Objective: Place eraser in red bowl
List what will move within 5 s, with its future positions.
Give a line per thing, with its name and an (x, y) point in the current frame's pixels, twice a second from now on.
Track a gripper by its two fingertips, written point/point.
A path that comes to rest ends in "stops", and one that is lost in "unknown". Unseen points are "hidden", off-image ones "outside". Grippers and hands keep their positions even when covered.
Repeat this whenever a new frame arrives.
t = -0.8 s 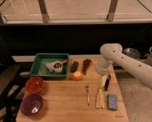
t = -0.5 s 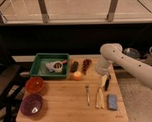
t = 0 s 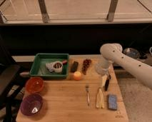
robot's right gripper: (100, 87)/(89, 75) (100, 87)/(89, 75) (100, 87)/(89, 75) (100, 87)/(89, 75) (100, 87)/(89, 75) (100, 85)/(87, 74) (96, 77)/(83, 69) (89, 72)/(77, 64) (88, 71)/(77, 63) (84, 71)/(72, 64) (81, 73)/(69, 67)

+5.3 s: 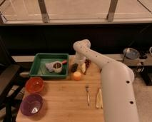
black eraser: (74, 67) (74, 67) (75, 67) (78, 67) (82, 62) (77, 60) (66, 62) (63, 62) (57, 64) (44, 70) (38, 77)
robot's right gripper: (82, 73)/(71, 66) (80, 75)/(69, 68) (76, 74)/(70, 70) (75, 71)/(75, 71) (81, 67)/(80, 66) (77, 65)/(77, 64) (64, 67)/(63, 67) (63, 67)/(62, 67) (59, 68)/(58, 68) (45, 72)/(43, 72) (38, 82)/(33, 84)

